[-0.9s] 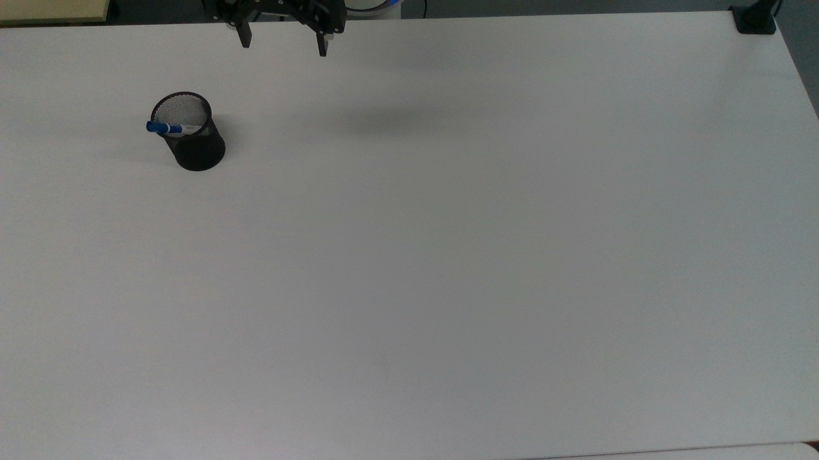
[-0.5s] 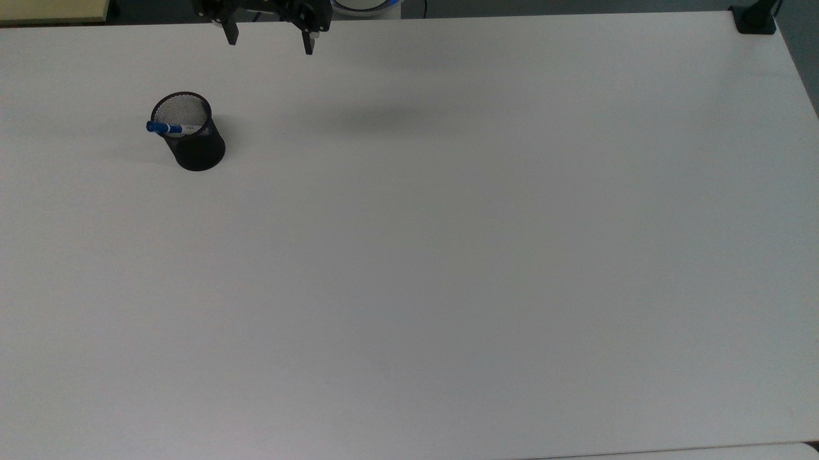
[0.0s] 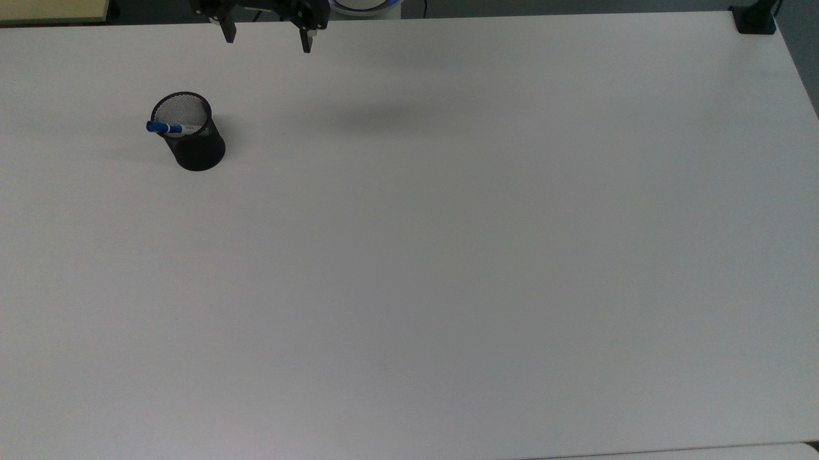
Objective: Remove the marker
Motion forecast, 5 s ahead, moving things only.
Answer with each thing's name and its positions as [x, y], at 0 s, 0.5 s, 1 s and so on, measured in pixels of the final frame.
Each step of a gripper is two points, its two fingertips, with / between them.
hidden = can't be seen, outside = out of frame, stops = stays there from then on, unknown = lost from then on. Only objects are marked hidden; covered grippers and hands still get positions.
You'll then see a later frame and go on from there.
blue and white marker: [179, 129] [179, 129] [179, 129] [179, 129] [179, 129] [179, 129] [174, 127] [163, 112] [181, 73] [272, 50] [348, 90]
black mesh pen cup: [189, 132] [189, 132] [189, 132] [189, 132] [189, 132] [188, 131] [178, 127] stops
gripper: [236, 40]/[305, 48] [233, 27]/[302, 35] [203, 59]/[265, 72] [138, 89]/[194, 107] [129, 115]/[174, 129] [139, 129]/[164, 137] [147, 132]/[157, 135] [138, 123]/[148, 126] [133, 60]/[145, 63] [260, 53]/[272, 54] [343, 111]/[354, 112]

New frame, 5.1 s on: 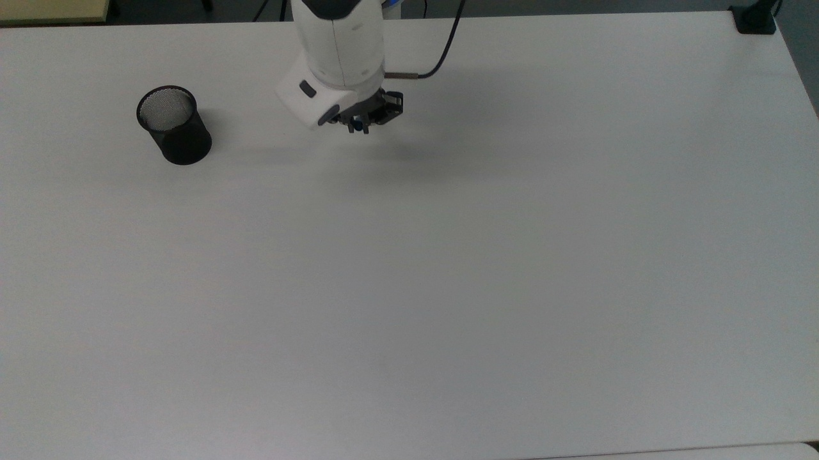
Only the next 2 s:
blue and white marker: [362, 102] [380, 152] stops
gripper: [352, 129]/[362, 130] [369, 167]/[386, 168] [362, 176]/[397, 180] [293, 102]/[358, 112] [258, 35]/[326, 44]

